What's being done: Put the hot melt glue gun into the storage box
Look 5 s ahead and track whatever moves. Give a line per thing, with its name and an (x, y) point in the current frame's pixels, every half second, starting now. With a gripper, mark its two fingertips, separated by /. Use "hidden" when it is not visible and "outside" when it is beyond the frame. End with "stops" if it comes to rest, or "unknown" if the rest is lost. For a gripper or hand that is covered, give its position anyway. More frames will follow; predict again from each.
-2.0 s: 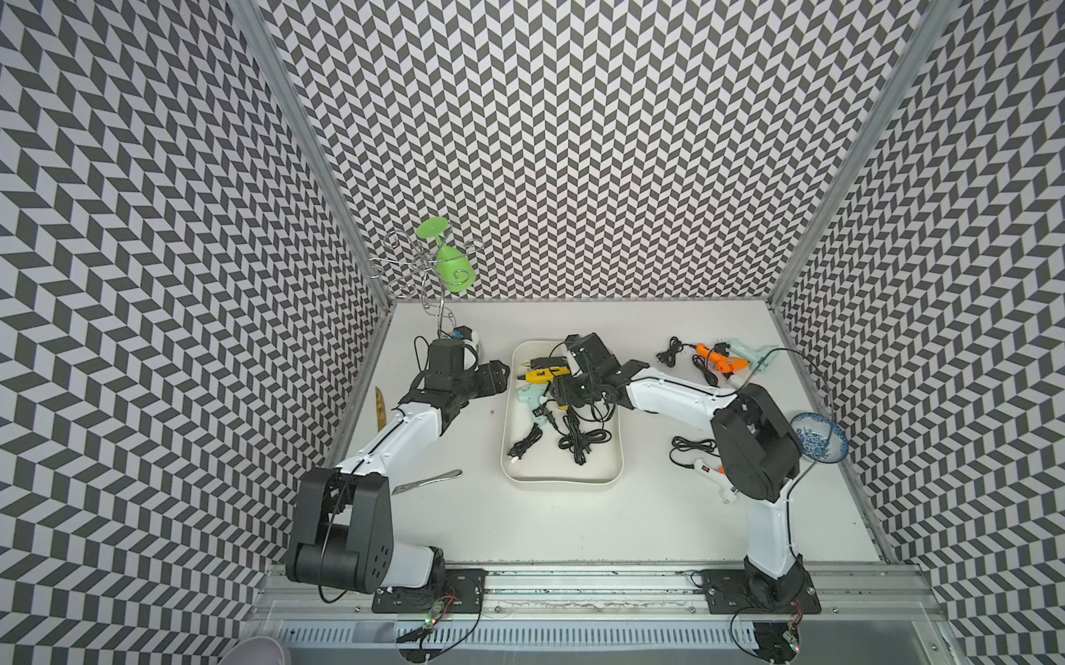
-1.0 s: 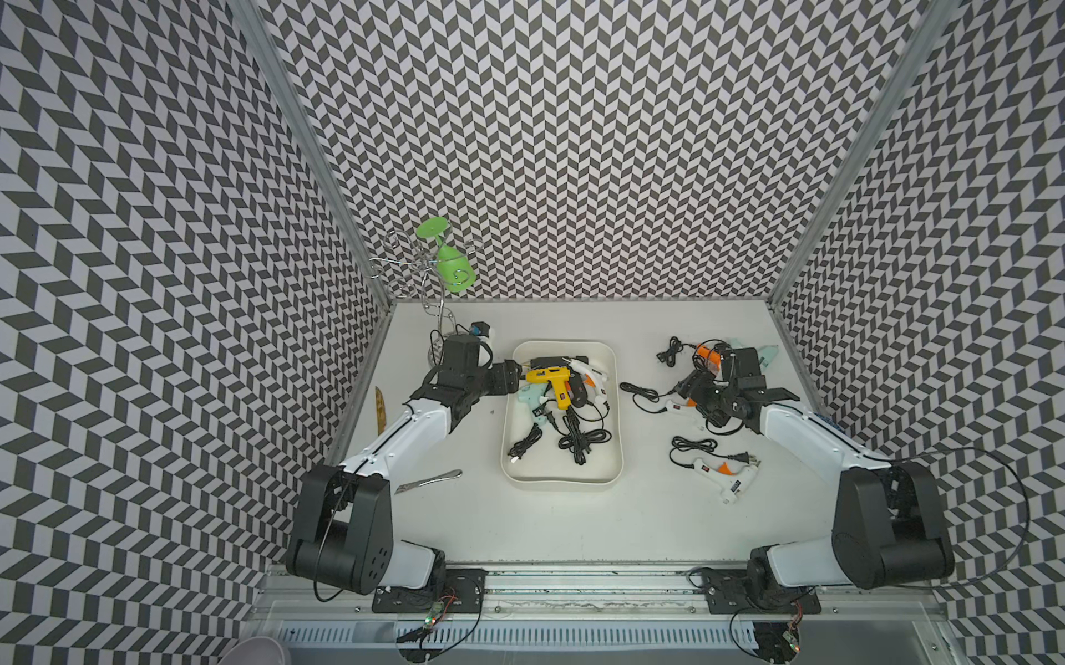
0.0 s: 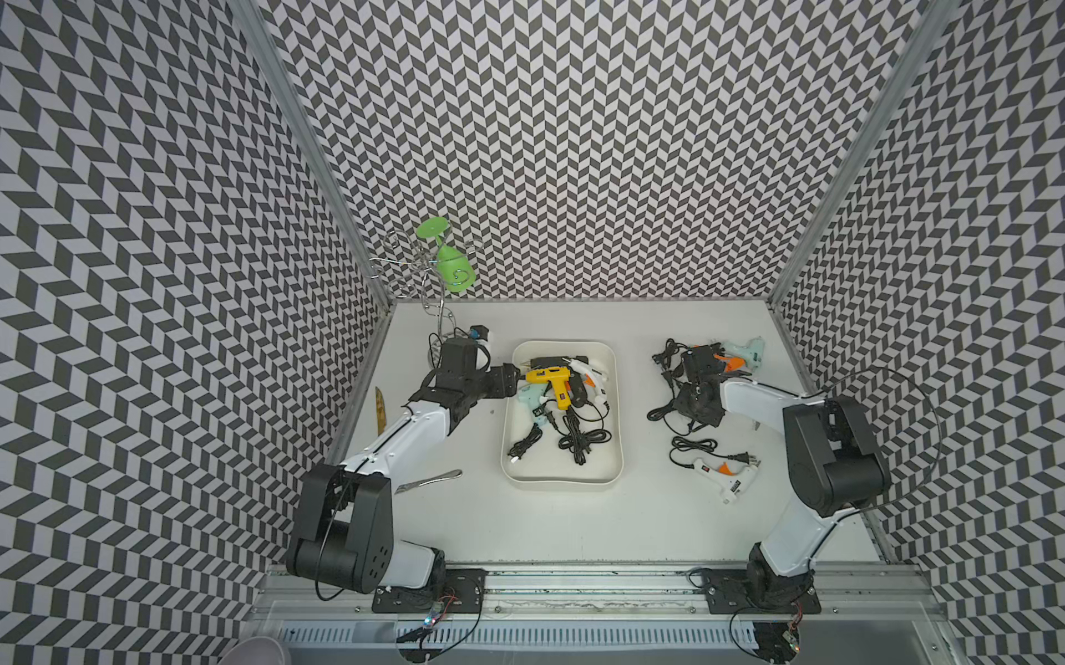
white glue gun with orange trigger: hidden hidden hidden hidden hidden (684, 313) hidden hidden hidden hidden (584, 299)
mint green glue gun: (744, 351) (739, 350) (735, 348) (732, 347) hidden (680, 347) (679, 353) stops
orange glue gun: (721, 359) (715, 358) (709, 358) (702, 358) (693, 362) (688, 368) stops
robot's right gripper: (674, 388)/(693, 410) (694, 401)/(718, 418) (692, 398)/(718, 416) (694, 395)/(718, 414) (696, 408)/(707, 414) (684, 414)/(693, 417) (695, 386)/(704, 388) (691, 336)/(700, 338) (695, 393)/(704, 395) (715, 379)/(725, 381) (652, 325)/(661, 325)

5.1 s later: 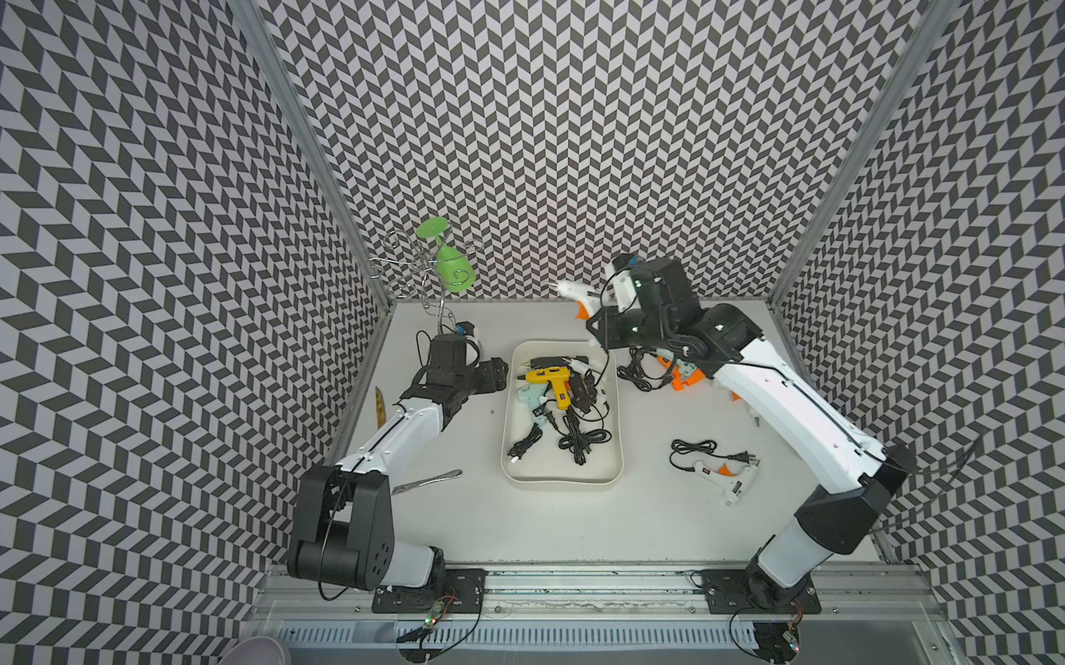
white glue gun with orange trigger: (584, 299) (539, 332) (526, 321) (531, 367) (537, 397) hidden hidden (551, 384) stops
robot's left gripper: (488, 374)/(517, 372) (461, 364)/(491, 359) (454, 362)/(484, 356) (449, 365)/(480, 358) (450, 371)/(480, 365) (455, 375)/(485, 369) (461, 379)/(491, 373) (463, 378)/(492, 372) (476, 376)/(506, 373) (493, 377)/(522, 376) (494, 375)/(523, 375)
robot's right gripper: (642, 311)/(651, 312) (552, 355)/(561, 353) (533, 346)/(541, 345) (537, 375)/(545, 373) (550, 417)/(558, 415) (541, 417)/(562, 410) (561, 396)/(583, 389) (566, 388)/(588, 382) (616, 332)/(640, 333) (693, 410)/(716, 421) (728, 373)/(741, 394)

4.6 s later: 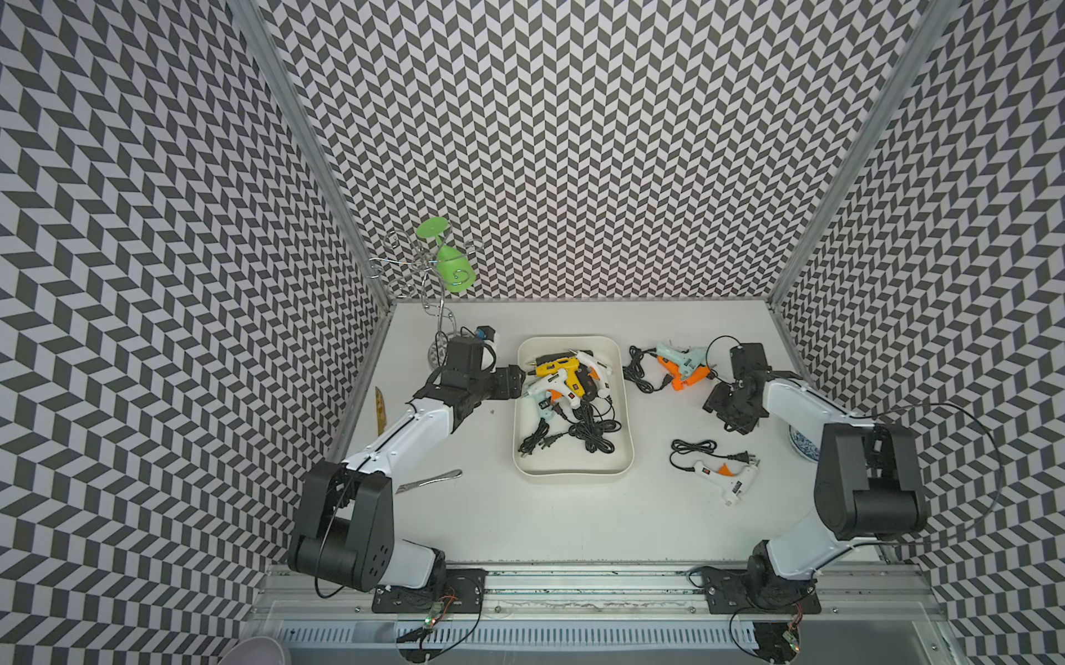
mint green glue gun: (686, 357) (686, 357) (684, 354) (682, 352) (682, 353) (681, 356) (681, 357) (684, 347) (685, 319) (665, 311) (609, 355)
robot's left gripper: (494, 375)/(523, 375) (494, 375)/(523, 375) (494, 378)/(523, 378) (493, 377)/(522, 377) (493, 377)/(523, 378) (497, 374)/(526, 376) (497, 373)/(526, 375) (504, 366)/(534, 369) (519, 357)/(549, 362) (525, 353)/(554, 357) (508, 335)/(540, 340)
robot's right gripper: (706, 409)/(727, 423) (729, 371)/(740, 393) (723, 365)/(732, 386) (693, 365)/(713, 377) (673, 338)/(698, 345) (684, 343)/(706, 354) (686, 348)/(699, 354) (693, 325)/(707, 332) (696, 299)/(710, 306) (676, 280)/(691, 285) (610, 342)/(624, 344)

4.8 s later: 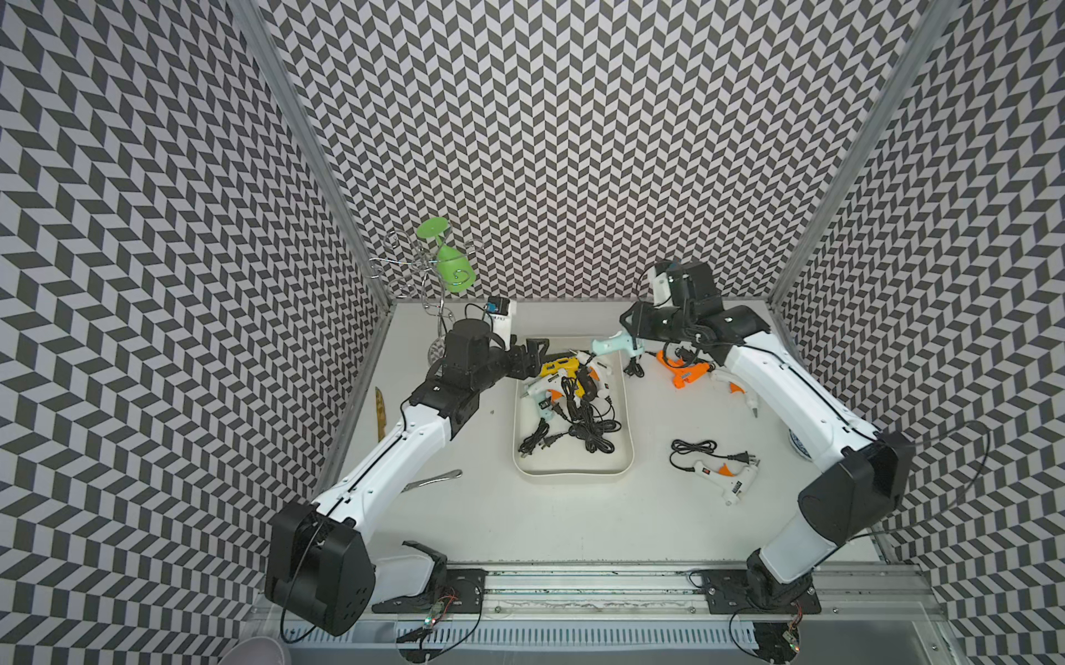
mint green glue gun: (617, 344) (591, 377) (583, 381) (581, 377) (581, 377) (581, 377) (581, 377) (581, 377) (581, 377) (581, 377) hidden
orange glue gun: (684, 371) (684, 371) (684, 371) (684, 371) (684, 371) (684, 371) (683, 373) (677, 376) (670, 397) (662, 388) (659, 390)
robot's left gripper: (515, 337)/(547, 342) (507, 351)/(538, 355) (519, 364)/(549, 370) (555, 338)/(584, 349) (573, 349)/(601, 362) (572, 350)/(600, 364) (572, 350)/(600, 365) (574, 353)/(602, 367) (577, 352)/(604, 362) (599, 367)/(621, 373) (622, 370)/(643, 374)
robot's right gripper: (623, 319)/(637, 321) (595, 367)/(608, 370) (579, 363)/(600, 365) (682, 314)/(708, 324) (684, 376)/(708, 386) (663, 363)/(688, 364) (661, 370)/(683, 366) (659, 369)/(673, 367) (652, 392)/(661, 390) (646, 378)/(655, 376) (634, 385)/(643, 382)

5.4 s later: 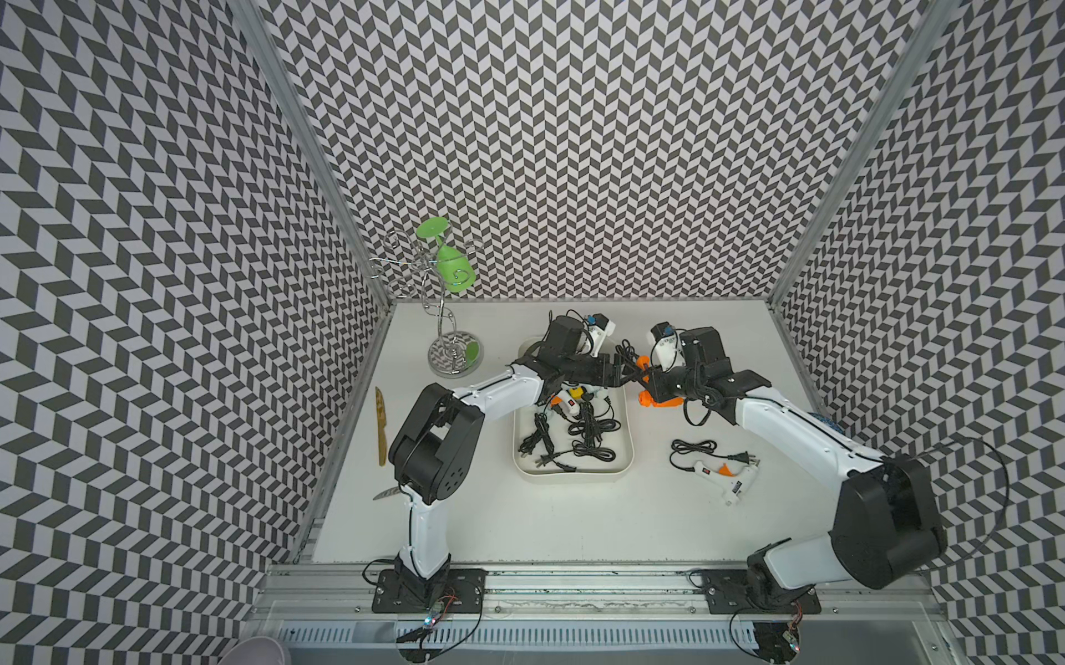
orange glue gun: (657, 389) (645, 389) (640, 389) (619, 393) (592, 397) (594, 446) (595, 444) (596, 443) (592, 446) (577, 446) (579, 442)
robot's left gripper: (620, 371)/(642, 372) (622, 367)/(642, 366) (628, 361)/(646, 360) (632, 359)/(638, 360) (594, 367)/(600, 368) (596, 417)/(603, 417) (587, 400)/(617, 411) (587, 384)/(610, 396) (602, 430)/(610, 435) (604, 419)/(619, 428) (591, 362)/(616, 378)
robot's right gripper: (636, 379)/(645, 376) (635, 374)/(645, 371) (618, 383)/(627, 379) (612, 380)/(625, 375) (614, 355)/(637, 344) (631, 352)/(657, 346) (647, 363)/(674, 359) (650, 359)/(676, 356) (653, 365)/(679, 362) (681, 367)/(707, 368) (718, 368)/(750, 378)

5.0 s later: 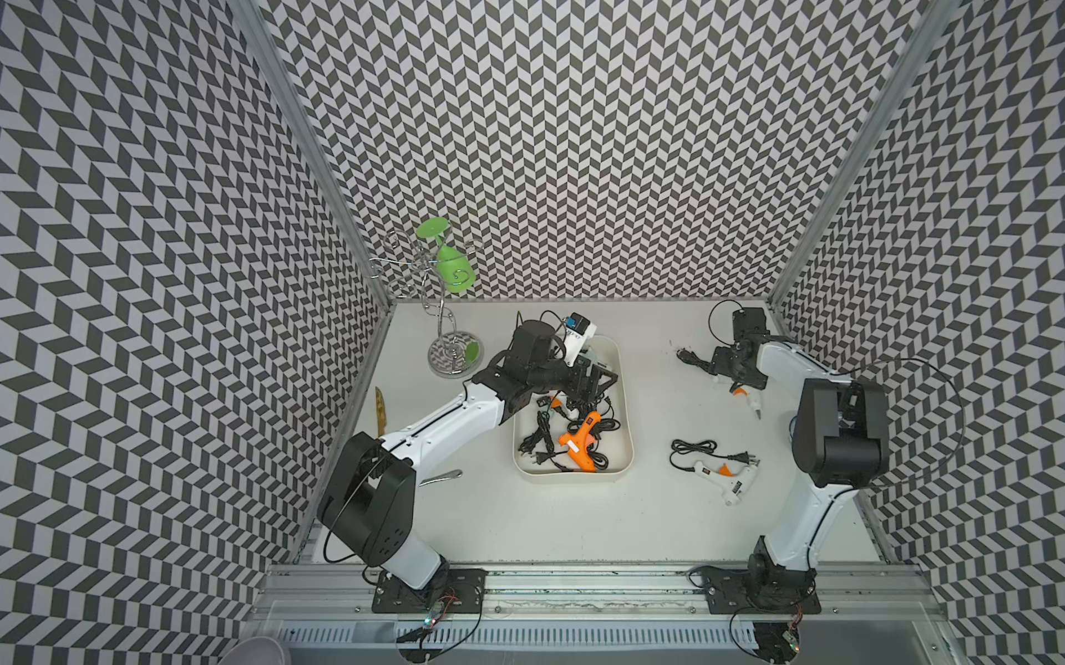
white glue gun with orange trigger: (742, 389) (739, 384) (700, 401) (692, 404) (692, 404) (692, 404) (690, 400) (687, 389) (685, 365) (650, 376) (594, 415)
robot's left gripper: (591, 362)/(616, 378) (581, 367)/(609, 382) (579, 366)/(607, 380) (579, 366)/(607, 380) (581, 362)/(609, 377) (582, 360)/(609, 376) (584, 355)/(611, 371) (580, 353)/(608, 369) (550, 346)/(581, 357) (517, 337)/(551, 344) (503, 354)/(538, 358)
robot's right gripper: (718, 368)/(750, 378) (721, 362)/(749, 373) (666, 378)/(694, 381) (689, 380)/(725, 383) (690, 404)/(723, 406) (701, 404)/(737, 409) (693, 409)/(723, 412) (694, 402)/(705, 403) (694, 398)/(705, 399) (669, 366)/(680, 365) (620, 431)/(630, 426)

